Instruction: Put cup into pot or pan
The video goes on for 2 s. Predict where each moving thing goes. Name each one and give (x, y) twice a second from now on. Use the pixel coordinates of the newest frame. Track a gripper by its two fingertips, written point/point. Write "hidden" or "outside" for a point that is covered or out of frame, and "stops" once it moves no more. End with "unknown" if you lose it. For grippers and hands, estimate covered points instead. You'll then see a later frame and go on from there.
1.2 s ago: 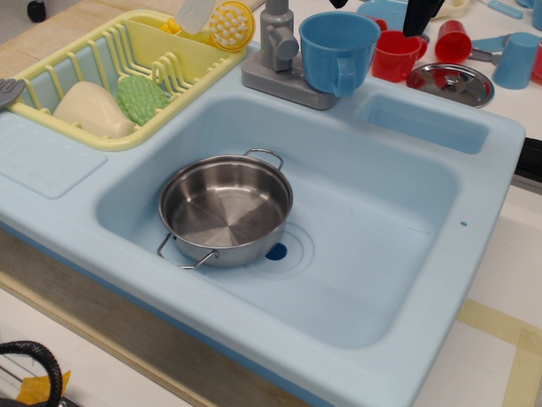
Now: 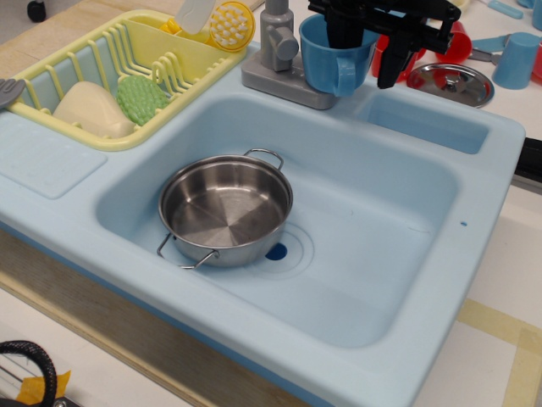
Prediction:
blue cup with handle: (339, 53) (327, 66) (296, 81) (256, 113) (234, 159)
black gripper: (340, 56)/(384, 87) (342, 75)/(361, 98) (316, 93)/(335, 117) (277, 124)/(298, 146) (248, 144)/(275, 156)

